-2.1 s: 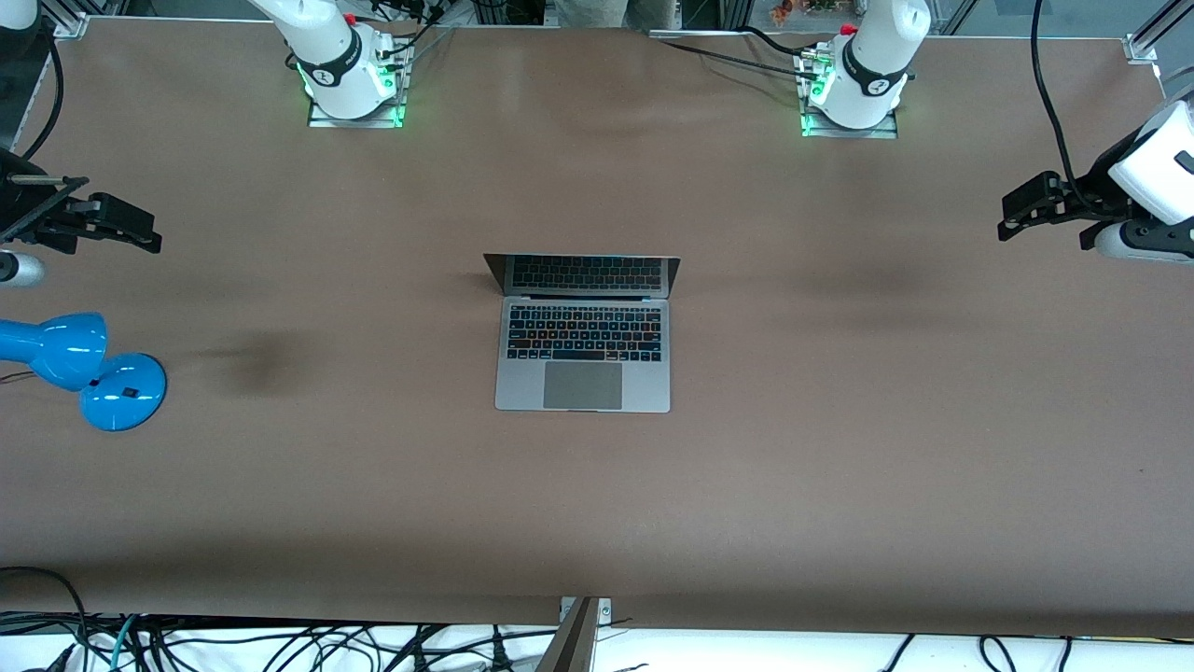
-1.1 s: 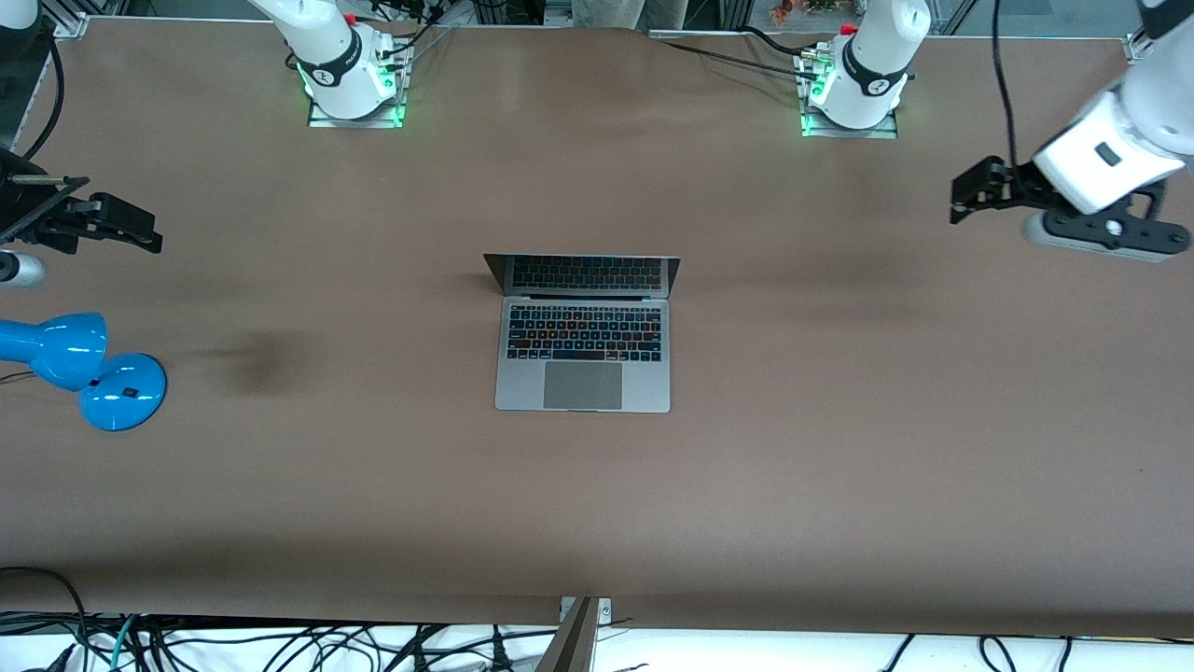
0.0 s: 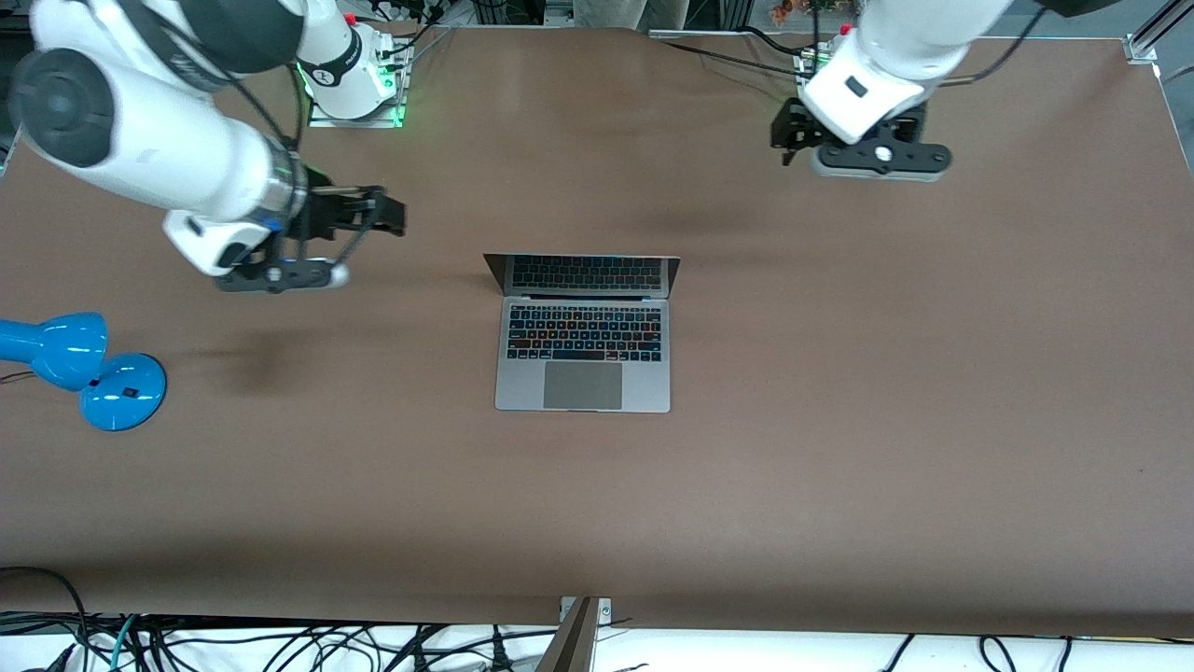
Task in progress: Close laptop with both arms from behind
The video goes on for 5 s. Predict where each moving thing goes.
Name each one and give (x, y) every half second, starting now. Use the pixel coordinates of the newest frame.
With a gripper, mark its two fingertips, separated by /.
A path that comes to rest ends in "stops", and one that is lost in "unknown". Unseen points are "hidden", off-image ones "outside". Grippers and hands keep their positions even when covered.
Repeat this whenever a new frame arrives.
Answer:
robot's left gripper: (783, 160)/(853, 163) (726, 158)/(772, 156) (694, 150)/(694, 150) (657, 171)/(658, 171) (650, 203)/(651, 203) (651, 220)/(651, 220) (657, 247)/(658, 246) (656, 267)/(656, 267) (648, 281)/(649, 280) (643, 287)/(644, 287) (648, 307)/(648, 307)
robot's right gripper: (337, 233)/(401, 229) (426, 228)/(458, 225) (491, 219)/(505, 218) (509, 224)/(515, 224) (522, 249)/(523, 249) (523, 257)/(524, 257) (526, 265)/(526, 265) (530, 277)/(531, 277) (531, 286)/(531, 286) (525, 304)/(525, 304) (522, 322)/(522, 322)

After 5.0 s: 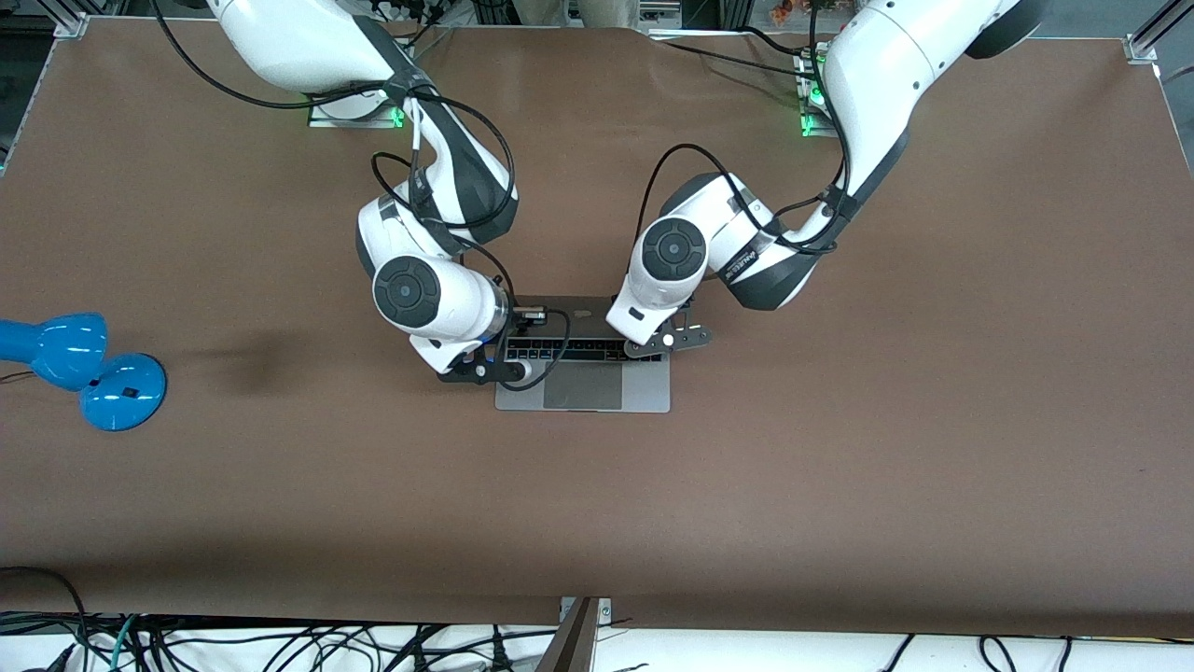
robot's left gripper: (648, 309)/(648, 309) (652, 334)/(653, 334) (650, 355)/(650, 355) (647, 362)/(648, 362) (647, 363)/(648, 363) (645, 365)/(646, 365) (644, 366)/(645, 366) (645, 372)/(646, 372) (641, 349)/(670, 343) (645, 318)/(700, 310) (704, 285)/(766, 281)
robot's right gripper: (522, 323)/(522, 323) (520, 338)/(521, 338) (523, 354)/(523, 354) (526, 374)/(527, 374) (526, 381)/(527, 381) (528, 388)/(528, 388) (525, 388)/(532, 386) (476, 395)/(518, 387) (416, 379)/(470, 373) (283, 343)/(350, 341) (170, 295)/(242, 300)

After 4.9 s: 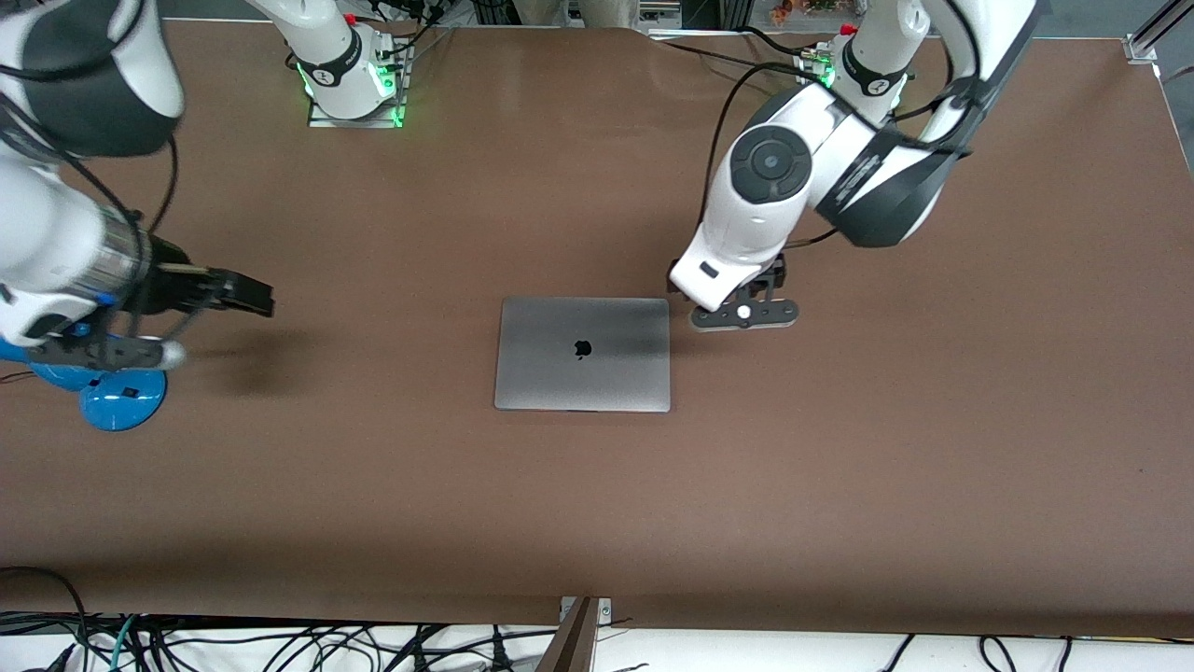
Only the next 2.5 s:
robot's left gripper: (688, 295)/(748, 290) (779, 263)/(846, 261) (899, 233)/(973, 235) (974, 222)/(1048, 227) (1013, 221)/(1089, 226) (1007, 221)/(1085, 226)
robot's right gripper: (197, 307)/(268, 310) (112, 269)/(188, 270) (63, 243)/(147, 242) (40, 233)/(125, 231) (59, 242)/(140, 239) (59, 245)/(139, 243)

